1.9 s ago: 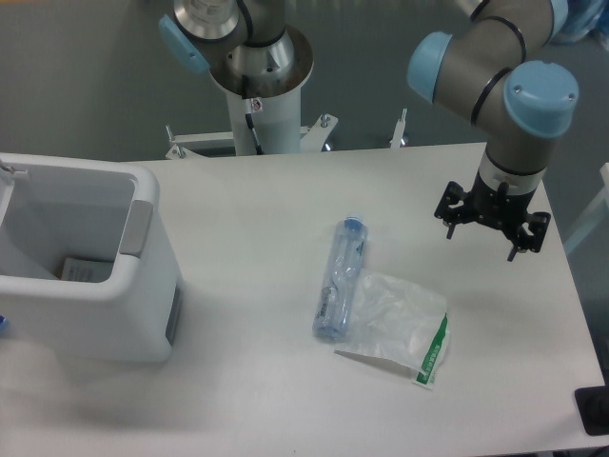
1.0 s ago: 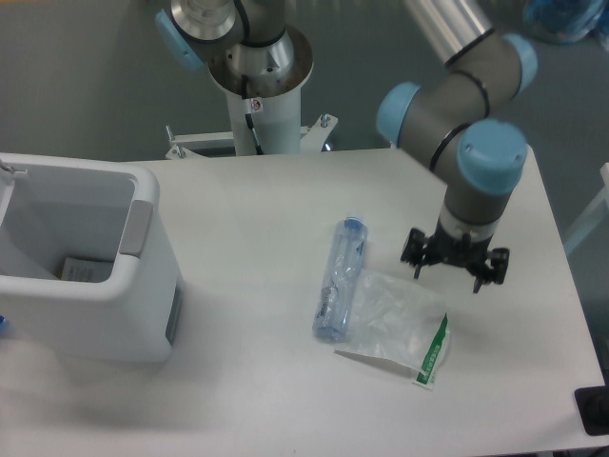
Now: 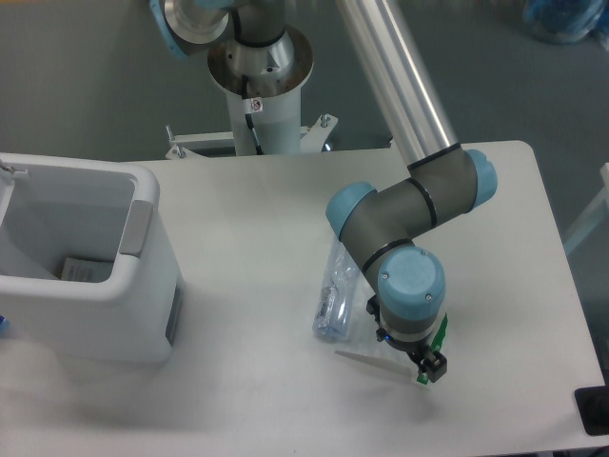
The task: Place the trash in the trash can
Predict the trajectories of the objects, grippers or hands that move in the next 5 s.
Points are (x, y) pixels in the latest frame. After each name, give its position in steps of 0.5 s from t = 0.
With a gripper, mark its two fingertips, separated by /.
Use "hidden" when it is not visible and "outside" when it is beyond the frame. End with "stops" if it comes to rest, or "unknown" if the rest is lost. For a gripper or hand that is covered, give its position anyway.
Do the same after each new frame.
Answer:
clear plastic bag with green label: (396, 324) (396, 324) (396, 324) (396, 323) (399, 317) (409, 310) (434, 300) (466, 276) (494, 261) (522, 247) (507, 231)
gripper: (423, 368)/(387, 328) (407, 369)/(378, 324) (403, 382)/(375, 336) (396, 370)/(370, 324) (386, 352)/(369, 321) (379, 334)/(376, 329) (391, 314)/(390, 313) (429, 291)/(429, 291) (465, 286)/(465, 286) (493, 277)/(493, 277) (498, 261)/(498, 261)

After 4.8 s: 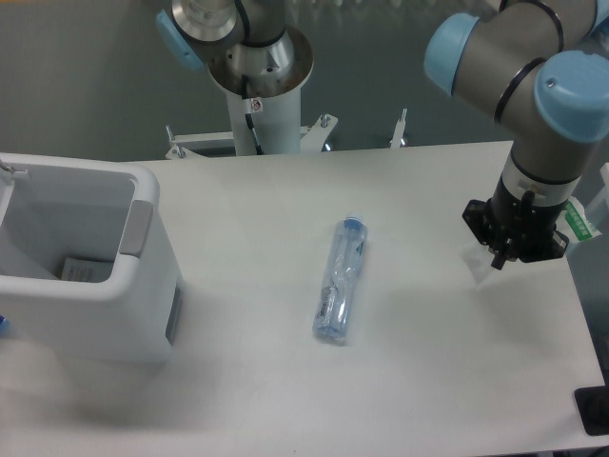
clear plastic bag with green label: (533, 235) (475, 225) (400, 207) (279, 184) (167, 180) (89, 196) (77, 260) (84, 288) stops
gripper: (498, 261)/(498, 261) (470, 250)/(470, 250) (368, 238)/(368, 238) (244, 203)/(244, 203) (120, 180)/(120, 180) (31, 209)/(27, 207) outside (15, 225)/outside (246, 251)/(164, 225) (381, 273)/(311, 258) (409, 315)/(349, 305)

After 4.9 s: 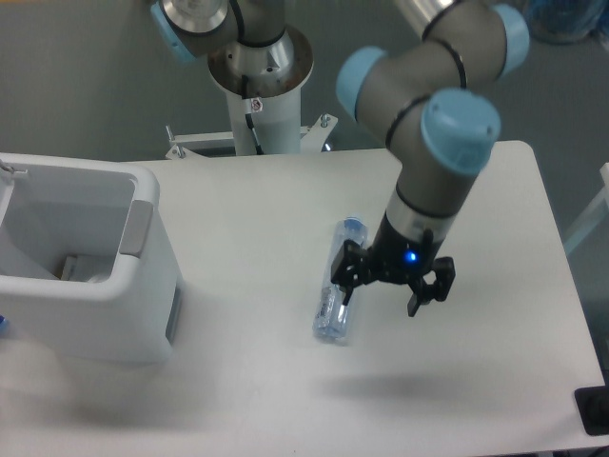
clear bluish plastic bottle: (341, 280) (341, 280) (341, 280) (341, 280) (342, 279) (343, 279) (335, 292) (321, 312) (305, 316) (226, 280) (124, 247)
gripper: (408, 312)/(347, 302) (414, 322)/(360, 314) (379, 324)/(327, 313) (362, 325)/(312, 312) (356, 321)/(308, 307) (347, 320)/(319, 312) (347, 323)/(319, 315) (332, 331)/(298, 321) (324, 340)/(283, 326) (239, 305)/(193, 278) (134, 242)/(86, 204)

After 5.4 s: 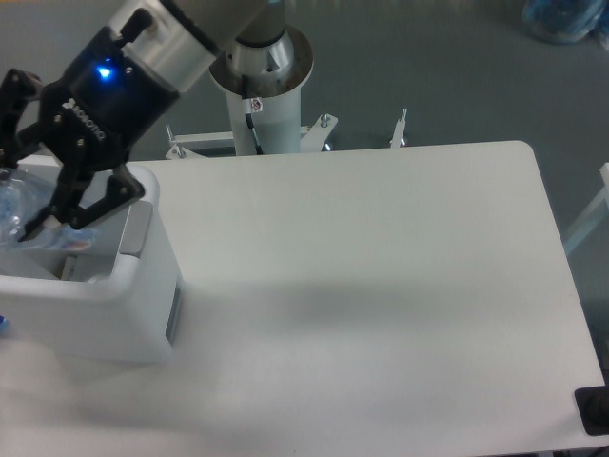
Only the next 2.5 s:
clear bluish plastic bottle: (33, 217) (17, 211) (103, 242) (102, 271) (102, 278) (102, 278)
gripper: (22, 240)/outside (7, 244)/outside (30, 249)/outside (238, 258)/(159, 204) (441, 273)/(365, 237) (523, 284)/(453, 271)

